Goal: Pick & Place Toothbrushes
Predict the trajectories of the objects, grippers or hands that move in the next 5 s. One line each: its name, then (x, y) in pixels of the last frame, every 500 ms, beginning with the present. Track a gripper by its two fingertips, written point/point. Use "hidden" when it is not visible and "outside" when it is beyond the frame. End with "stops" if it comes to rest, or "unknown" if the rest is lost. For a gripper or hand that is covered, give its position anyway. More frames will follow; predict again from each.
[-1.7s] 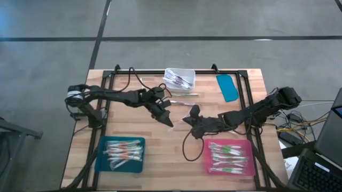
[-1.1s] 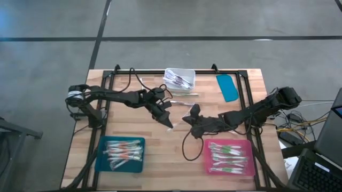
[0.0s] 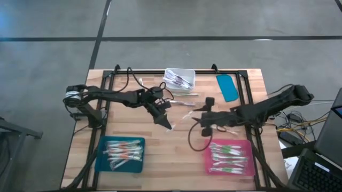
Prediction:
orange wrapped toothbrush: (180, 121) (170, 139) (159, 145) (143, 145) (130, 147) (127, 148) (125, 147) stops
robot's left gripper: (171, 129)/(171, 129) (168, 146)/(168, 147) (149, 145)/(149, 146) (128, 142)/(128, 143) (117, 144)/(117, 145) (114, 146)/(114, 147) (114, 143)/(114, 145) (114, 143)/(114, 147) (123, 142)/(124, 146) (140, 120)/(142, 124) (142, 111)/(144, 115)
robot's right gripper: (191, 117)/(192, 111) (206, 110)/(208, 103) (206, 105)/(209, 99) (205, 105)/(208, 99) (205, 105)/(207, 99) (205, 104)/(208, 98) (205, 104)/(207, 98) (204, 104)/(207, 98) (203, 103)/(205, 97) (203, 102)/(205, 98) (202, 105)/(204, 101)

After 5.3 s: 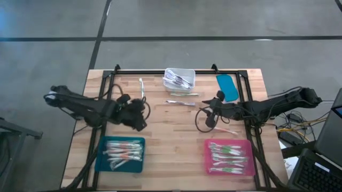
purple wrapped toothbrush: (181, 103) (181, 103) (181, 103) (181, 103) (181, 103) (181, 108) (185, 121) (182, 129) (178, 126) stops
robot's left gripper: (141, 108)/(144, 112) (138, 106)/(140, 109) (137, 105)/(139, 108) (136, 106)/(139, 108) (136, 106)/(139, 108) (137, 106)/(139, 108) (139, 107)/(142, 109) (153, 112)/(155, 114) (162, 118)/(164, 120) (166, 127)/(167, 128) (167, 127)/(168, 128)
robot's right gripper: (200, 108)/(202, 102) (195, 111)/(197, 105) (188, 107)/(189, 102) (185, 106)/(187, 100) (186, 109)/(187, 104) (186, 109)/(186, 109) (189, 120)/(189, 120) (190, 124)/(190, 124) (186, 120)/(186, 120) (185, 120)/(185, 120) (183, 119)/(183, 119)

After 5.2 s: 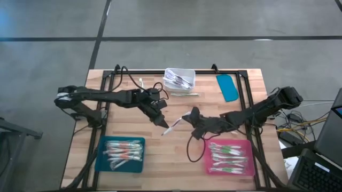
purple wrapped toothbrush: (176, 123) (176, 122) (176, 122) (175, 120) (175, 118) (176, 117) (179, 109) (182, 100) (190, 102) (196, 105) (200, 105)
robot's left gripper: (167, 126)/(168, 128) (167, 127)/(168, 128) (168, 126)/(169, 128) (168, 127)/(169, 129) (169, 127)/(169, 128) (169, 126)/(169, 127) (171, 120)/(171, 121) (179, 108)/(179, 108) (187, 105)/(187, 107) (199, 106)/(199, 107) (200, 107)/(200, 108)
robot's right gripper: (182, 117)/(182, 117) (182, 116)/(182, 116) (182, 116)/(182, 116) (182, 114)/(182, 114) (182, 113)/(182, 113) (183, 112)/(183, 111) (203, 101)/(205, 98) (208, 105)/(212, 99) (201, 113)/(203, 109) (200, 113)/(202, 108) (199, 109)/(202, 102)

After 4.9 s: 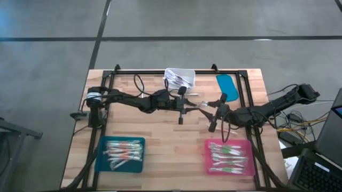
purple wrapped toothbrush: (200, 105) (201, 106) (201, 106) (201, 106) (199, 104) (190, 87) (180, 81) (177, 79) stops
robot's left gripper: (200, 107)/(200, 108) (200, 107)/(200, 108) (200, 107)/(199, 108) (199, 106)/(199, 111) (177, 102)/(177, 109) (158, 96)/(160, 103) (149, 97)/(150, 104) (148, 99)/(149, 106) stops
robot's right gripper: (199, 110)/(202, 103) (198, 109)/(200, 103) (195, 109)/(196, 106) (195, 108)/(195, 107) (195, 106)/(195, 105) (192, 93)/(192, 92) (185, 83)/(185, 82) (182, 79)/(182, 78) (180, 81)/(180, 80) (182, 83)/(182, 83) (181, 83)/(182, 80)

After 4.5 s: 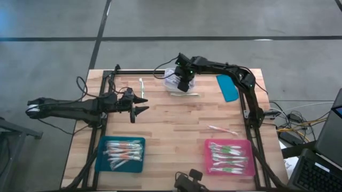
green wrapped toothbrush: (185, 94) (185, 94) (185, 94) (185, 94) (185, 94) (185, 94) (185, 94) (185, 94) (185, 95) (186, 99) (189, 107)
robot's right gripper: (182, 83)/(182, 83) (181, 83)/(182, 80) (185, 82)/(187, 77) (197, 83)/(198, 78) (200, 87)/(201, 83) (197, 93)/(198, 88) (195, 96)/(197, 89) (194, 99)/(196, 93) (195, 99)/(195, 97) (196, 103)/(196, 103) (201, 109)/(201, 109)

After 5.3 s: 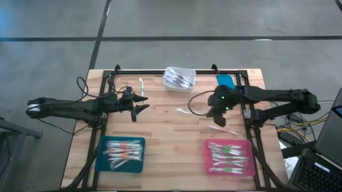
green wrapped toothbrush: (192, 113) (204, 127) (214, 138) (223, 149) (223, 156) stops
robot's right gripper: (206, 116)/(206, 116) (220, 133)/(220, 133) (231, 147)/(231, 147) (240, 151)/(240, 150) (239, 156)/(239, 156) (239, 155)/(239, 152) (236, 154)/(236, 147) (217, 129)/(219, 123) (212, 122)/(214, 115) (211, 127)/(212, 121) (210, 129)/(211, 123)

